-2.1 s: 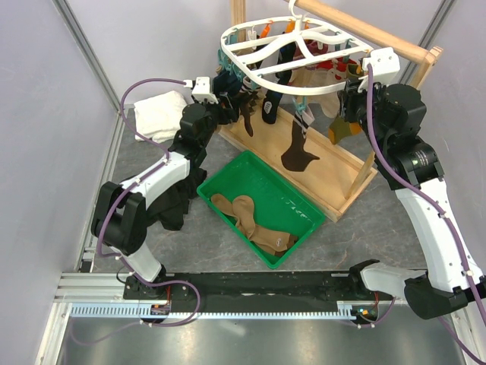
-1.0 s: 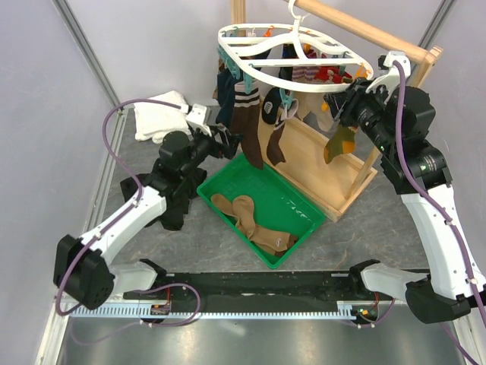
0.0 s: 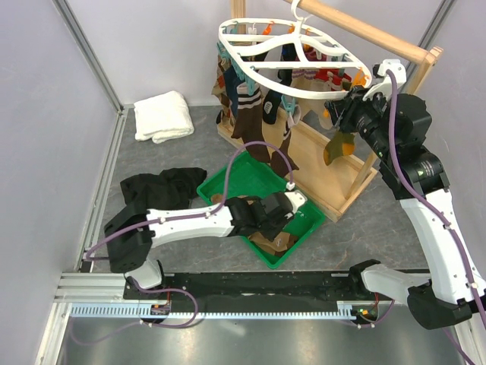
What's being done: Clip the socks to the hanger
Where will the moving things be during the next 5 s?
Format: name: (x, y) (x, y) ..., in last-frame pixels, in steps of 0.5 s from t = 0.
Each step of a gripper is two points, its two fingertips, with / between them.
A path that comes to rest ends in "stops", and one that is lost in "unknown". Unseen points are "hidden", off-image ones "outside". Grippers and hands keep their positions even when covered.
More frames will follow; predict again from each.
tan sock with brown cuff: (258, 228) (258, 227) (254, 213) (254, 207) (256, 206) (256, 206) (258, 207) (260, 209) (261, 210) stops
tan sock with brown cuff: (248, 227) (248, 226) (244, 215) (243, 209) (243, 209) (242, 209) (243, 210) (245, 211) (247, 212) stops
dark brown sock with white stripes: (285, 147) (288, 144) (290, 143) (294, 142) (294, 142) (291, 143) (291, 143) (293, 142) (300, 145) (307, 149) (310, 151)
robot's left gripper: (274, 227)/(278, 231) (271, 236)/(272, 237) (254, 206)/(257, 208) (271, 199)/(281, 204) (269, 204)/(275, 207) (274, 206)/(274, 206) (274, 195)/(274, 195) (278, 207)/(279, 208) (287, 205)/(291, 209) (288, 211)/(291, 216) (291, 212)/(295, 218)

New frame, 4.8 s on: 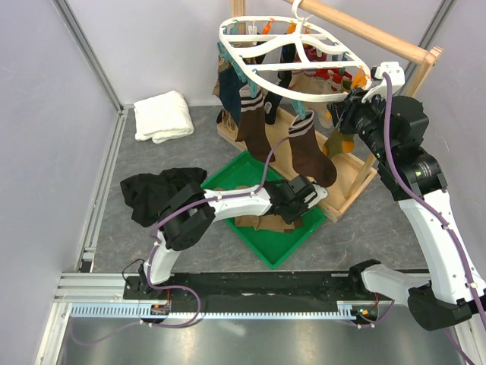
tan sock with brown cuff: (264, 211) (264, 211) (265, 212) (264, 212) (270, 203) (278, 191) (286, 207) (300, 264) (298, 251) (305, 217) (306, 179)
dark brown sock with white stripes: (309, 151) (310, 152) (312, 153) (299, 152) (266, 135) (255, 138) (288, 163) (298, 186) (295, 166) (294, 144) (286, 135)
robot's left gripper: (291, 214)/(294, 219) (295, 212)/(299, 220) (298, 218)/(299, 222) (290, 216)/(290, 216) (281, 182)/(281, 182) (277, 172)/(277, 172) (298, 178)/(298, 178) (315, 239)/(315, 239) (291, 252)/(291, 252) (314, 193)/(314, 193) (318, 158)/(318, 158)

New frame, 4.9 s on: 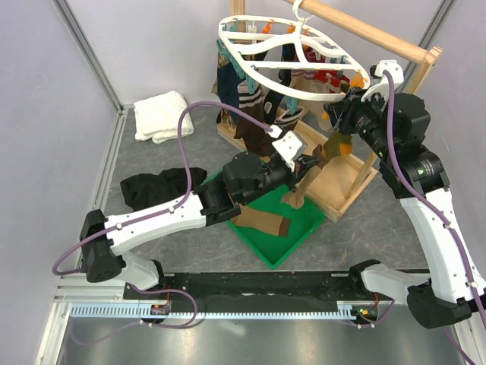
tan sock with brown cuff: (305, 180) (310, 171) (306, 153) (307, 151) (309, 151) (310, 149) (310, 148) (310, 150) (310, 147) (316, 145) (326, 148)
dark brown sock with white stripes: (252, 122) (250, 120) (247, 117) (246, 117) (246, 117) (245, 116) (245, 116) (245, 116) (247, 117) stops
robot's left gripper: (318, 160)/(318, 160) (318, 150)/(318, 150) (313, 130)/(313, 130) (316, 132)/(316, 132) (316, 129)/(316, 129) (316, 126)/(316, 126) (317, 123)/(317, 123) (317, 123)/(317, 123) (317, 121)/(317, 121) (316, 121)/(316, 121) (295, 103)/(311, 114)
robot's right gripper: (327, 105)/(334, 104) (324, 106)/(331, 105) (321, 106)/(328, 106) (320, 106)/(327, 105) (319, 107)/(326, 106) (318, 108)/(324, 107) (316, 107)/(323, 106) (317, 107)/(323, 106) (307, 115)/(322, 112) (317, 119)/(343, 114) (339, 115)/(369, 112)

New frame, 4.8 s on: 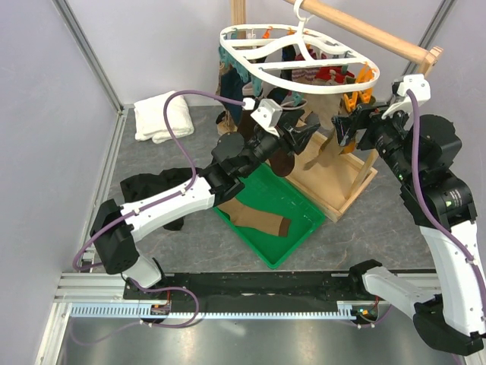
dark brown sock with white stripes: (251, 119) (250, 113) (249, 107) (247, 108) (244, 108) (245, 109) (246, 109) (247, 115) stops
dark brown sock with white stripes: (285, 138) (275, 124) (264, 109) (258, 107) (256, 106) (257, 108) (259, 111) (276, 135) (277, 143) (279, 145) (276, 141)
robot's left gripper: (305, 111)/(319, 122) (272, 88)/(291, 94) (248, 79)/(266, 82) (243, 78)/(262, 81) (243, 79)/(262, 82) (242, 81)/(260, 84) (249, 89)/(266, 95) (267, 144)/(281, 161) (272, 217)/(277, 231) (283, 224)/(286, 236) (280, 225)/(282, 234)
robot's right gripper: (335, 116)/(365, 112) (342, 114)/(374, 111) (346, 113)/(369, 111) (350, 107)/(370, 106) (343, 100)/(364, 98) (349, 97)/(357, 96) (348, 102)/(355, 102) (345, 103)/(352, 102) (343, 107)/(350, 107) stops

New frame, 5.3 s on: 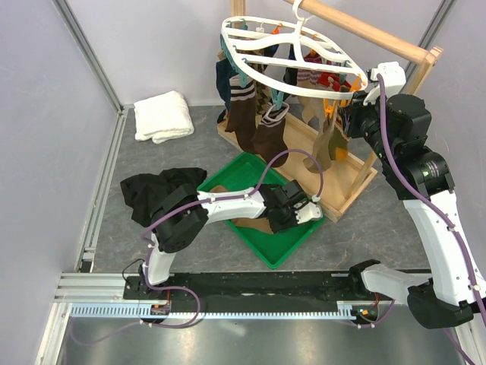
tan sock with brown cuff: (321, 147) (319, 150) (321, 146) (320, 145) (321, 146) (322, 144) (322, 144) (321, 144) (322, 142) (332, 137) (351, 131)
tan sock with brown cuff: (250, 214) (260, 214) (287, 205) (319, 183) (325, 165) (330, 151) (330, 151) (332, 152) (335, 149) (341, 140) (366, 123)
dark brown sock with white stripes: (243, 116) (245, 117) (244, 116) (243, 115) (242, 114) (242, 114) (242, 114) (243, 114) (247, 117) (253, 121) (274, 129)
dark brown sock with white stripes: (272, 135) (274, 141) (272, 138) (273, 137) (270, 134) (271, 134) (269, 133) (272, 135) (277, 135) (287, 140) (317, 142)
robot's left gripper: (281, 229)/(282, 232) (286, 223)/(286, 223) (306, 191)/(306, 191) (328, 162)/(328, 162) (336, 145)/(336, 145) (340, 128)/(340, 128) (342, 126)/(342, 126) (342, 125)/(342, 125) (344, 120)/(344, 120) (335, 119)/(354, 134) (266, 141)/(288, 159)
robot's right gripper: (343, 109)/(350, 108) (343, 109)/(350, 108) (342, 109)/(350, 108) (341, 109)/(348, 109) (339, 110)/(346, 109) (340, 109)/(346, 109) (340, 109)/(347, 109) (341, 109)/(348, 108) (337, 110)/(357, 109) (348, 110)/(381, 109) (378, 141)/(414, 143)

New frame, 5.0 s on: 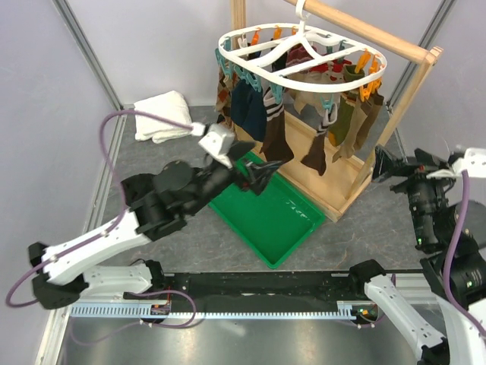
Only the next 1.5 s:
tan sock with brown cuff: (352, 131) (357, 120) (362, 114) (361, 113)
tan sock with brown cuff: (368, 122) (372, 109) (374, 103) (375, 102)
dark brown sock with white stripes: (275, 129) (294, 135) (302, 135) (301, 134)
dark brown sock with white stripes: (319, 142) (333, 132) (347, 130) (345, 128)
robot's left gripper: (258, 144)/(281, 161) (177, 175)/(204, 179) (149, 183)/(176, 185) (151, 183)/(179, 187)
robot's right gripper: (379, 144)/(416, 147) (400, 175)/(434, 184) (397, 185)/(429, 198) (397, 185)/(428, 198)

